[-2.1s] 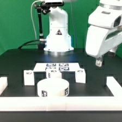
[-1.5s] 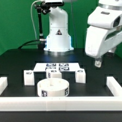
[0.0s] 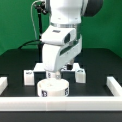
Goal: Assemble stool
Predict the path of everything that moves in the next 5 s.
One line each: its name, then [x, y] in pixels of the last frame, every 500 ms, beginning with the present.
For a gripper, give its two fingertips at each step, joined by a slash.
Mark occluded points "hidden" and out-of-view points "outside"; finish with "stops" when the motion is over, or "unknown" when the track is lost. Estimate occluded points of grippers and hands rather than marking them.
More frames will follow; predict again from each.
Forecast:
white round stool seat: [53, 88] [53, 88] [53, 88] [54, 88] [56, 88] [58, 87] [59, 87] [78, 90] [91, 92] [98, 92] [98, 92]
gripper: [60, 78]/[68, 70] [59, 80]/[67, 72] [60, 84]/[68, 75] [60, 86]/[67, 77] [60, 86]/[65, 80] [61, 85]/[64, 80] [61, 85]/[65, 80] [81, 87]/[84, 83] [95, 89]/[97, 85] [100, 91]/[103, 85] [97, 92]/[103, 83]

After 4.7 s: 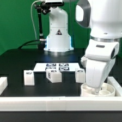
gripper: [99, 92]/[103, 84] [95, 88]/[101, 79] [80, 74]/[88, 67] [77, 73]/[87, 67] [70, 73]/[87, 70] [71, 73]/[91, 71] [71, 73]/[90, 74] [68, 74]/[87, 74] [68, 73]/[87, 73] [69, 74]/[87, 74] [71, 75]/[89, 76]

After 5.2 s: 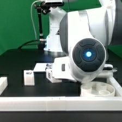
white tagged stool leg: hidden hidden hidden hidden [85, 64] [89, 61] [93, 60] [98, 61] [101, 64] [104, 67] [107, 70]
gripper: [71, 76]/[89, 76] [75, 76]/[86, 76] [77, 75]/[85, 75] [78, 63]/[87, 63] [80, 65]/[90, 64] [84, 59]/[95, 58] [86, 58]/[97, 57] [89, 58]/[102, 56] [99, 61]/[111, 60] [102, 63]/[112, 62] [101, 65]/[111, 65]

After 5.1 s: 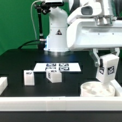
white tagged stool leg: [107, 70] [107, 75] [105, 78] [107, 79] [107, 80] stops
gripper: [101, 66]/[112, 65] [101, 71]/[111, 70] [100, 74]/[109, 73] [100, 75]/[110, 74] [96, 72]/[114, 70] [97, 65]/[115, 64] [95, 66]/[113, 65] [100, 66]/[118, 64] [101, 68]/[117, 64] [106, 71]/[109, 65] [109, 72]/[103, 67]

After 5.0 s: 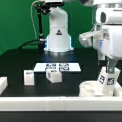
white round stool seat: [96, 91] [97, 92] [98, 92] [98, 92] [97, 92] [98, 92] [98, 92] [99, 92] stops
white tagged stool leg: [108, 80] [108, 80] [108, 80] [108, 81] [108, 81] [109, 81] [110, 81] [110, 81] [109, 82] stops
gripper: [109, 72]/[103, 67] [116, 77]/[102, 71] [112, 77]/[104, 73] [110, 77]/[104, 73] [107, 77]/[107, 74] [105, 77]/[111, 74] [105, 76]/[114, 74] [103, 76]/[116, 76] [104, 76]/[116, 77] [105, 75]/[113, 78] [108, 75]/[111, 78]

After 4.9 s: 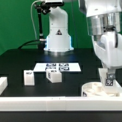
gripper: [107, 75]/[111, 78] [110, 75]/[109, 79] [112, 69]/[112, 75] [112, 65]/[116, 70] [108, 64]/outside [105, 65]/outside [104, 66]/outside [104, 68]/outside [107, 73]/[116, 68] [106, 77]/[115, 71] [107, 76]/[112, 73]

